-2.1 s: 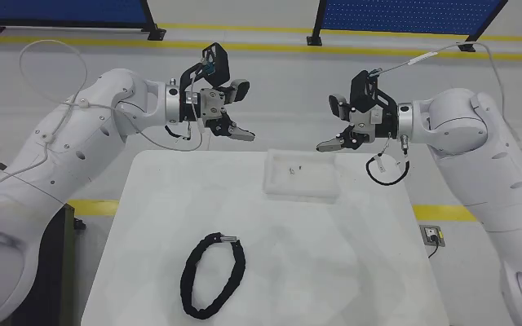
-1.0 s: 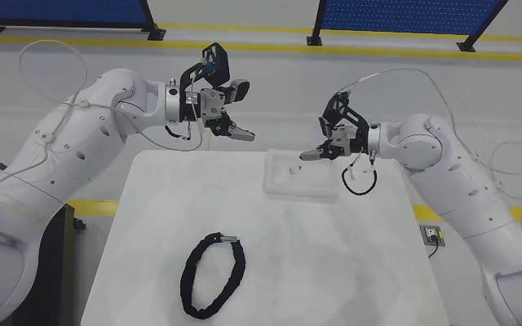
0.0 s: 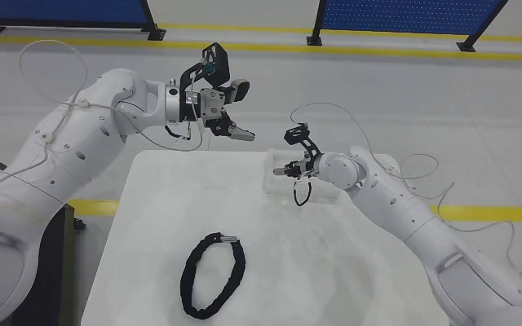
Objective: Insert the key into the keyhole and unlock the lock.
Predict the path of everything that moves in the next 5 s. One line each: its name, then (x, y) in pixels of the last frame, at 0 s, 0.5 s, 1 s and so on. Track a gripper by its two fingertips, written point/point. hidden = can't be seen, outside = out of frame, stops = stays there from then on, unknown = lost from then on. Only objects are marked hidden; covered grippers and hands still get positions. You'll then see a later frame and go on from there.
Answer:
robot's right gripper: (272, 173)/(304, 159) (271, 173)/(303, 160) (271, 175)/(303, 163) (267, 173)/(302, 167) (274, 173)/(299, 170) (280, 173)/(292, 171) (285, 171)/(290, 171) (289, 171)/(290, 171) (290, 166)/(291, 166) (296, 164)/(297, 164) (294, 163)/(295, 163)

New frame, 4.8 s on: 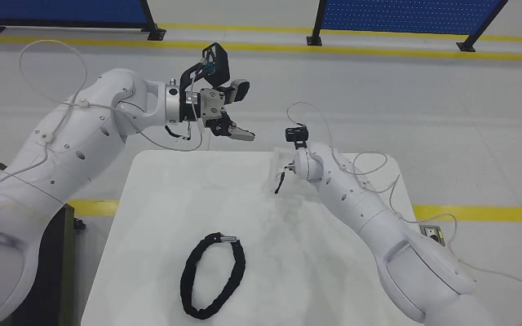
small silver key: hidden hidden hidden (305, 161) (321, 152) stops
robot's left gripper: (247, 86)/(255, 139) (247, 86)/(255, 138) (247, 86)/(255, 139) (247, 86)/(255, 138) (247, 86)/(255, 138) (240, 90)/(253, 138) (236, 145)/(243, 188) (231, 194)/(232, 237) (228, 198)/(229, 241) (227, 207)/(227, 250) (220, 209)/(213, 258)
robot's right gripper: (296, 167)/(297, 166) (288, 163)/(289, 163) (291, 169)/(292, 170) (308, 157)/(308, 157) (326, 152)/(326, 152) stops

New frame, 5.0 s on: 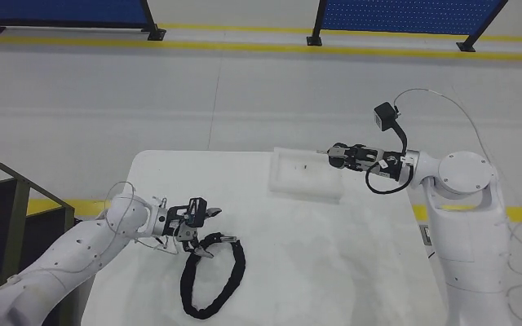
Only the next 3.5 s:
small silver key: (324, 152) (324, 152) (324, 152) (324, 152) (318, 160) (304, 182) (295, 196) (292, 201)
black chain lock: (213, 275) (213, 275) (212, 275) (213, 273) (222, 259) (237, 234) (245, 225) (245, 223)
robot's left gripper: (220, 209)/(213, 258) (226, 212)/(219, 259) (229, 221)/(222, 258) (230, 237)/(230, 238) (240, 222)/(240, 222) (247, 208)/(247, 208) (250, 204)/(250, 204) (250, 204)/(250, 204)
robot's right gripper: (326, 152)/(326, 152) (326, 152)/(326, 152) (326, 152)/(326, 152) (326, 152)/(326, 152) (326, 152)/(326, 152) (301, 183)/(301, 183) (297, 196)/(297, 196) (297, 196)/(297, 196)

